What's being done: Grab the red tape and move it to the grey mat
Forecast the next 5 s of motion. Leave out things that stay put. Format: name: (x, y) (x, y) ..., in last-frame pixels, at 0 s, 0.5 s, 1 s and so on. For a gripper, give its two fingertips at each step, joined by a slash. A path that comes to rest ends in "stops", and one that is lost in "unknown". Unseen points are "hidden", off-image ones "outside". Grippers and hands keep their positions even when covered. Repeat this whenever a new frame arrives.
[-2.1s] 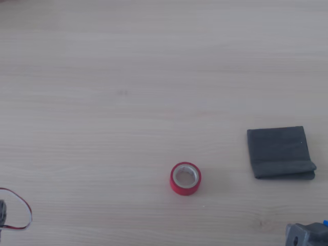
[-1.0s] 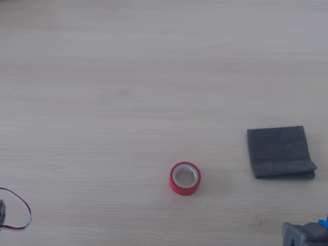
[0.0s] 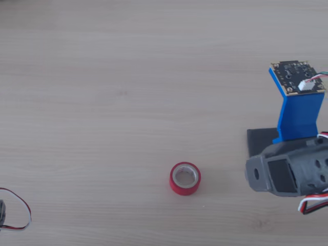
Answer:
red tape roll: (185, 178) (185, 178) (185, 178) (185, 178) (185, 178) (185, 178) (185, 179) (185, 179) (186, 178) (185, 165) (210, 131)
grey robot gripper: (248, 171)/(254, 169) (224, 153)/(231, 151) (198, 142)/(206, 138) (194, 154)/(209, 145) (187, 156)/(203, 146) (183, 161)/(199, 150) (184, 169)/(200, 158) (187, 175)/(203, 164) (189, 171)/(201, 163) (192, 162)/(198, 158) (216, 129)/(224, 128)

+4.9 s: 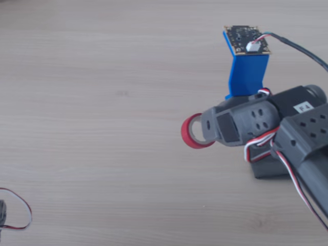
red tape roll: (199, 131) (253, 132) (287, 129) (293, 131) (283, 140) (281, 145) stops
grey robot gripper: (206, 129)/(213, 127) (260, 131)/(267, 130) (294, 128)/(301, 127) (298, 130)/(305, 129) (289, 139)/(296, 137) (285, 143)/(294, 141) (283, 140)/(295, 137) (283, 149)/(293, 149) (284, 159)/(291, 160) (284, 184)/(290, 186) (283, 214)/(289, 215)

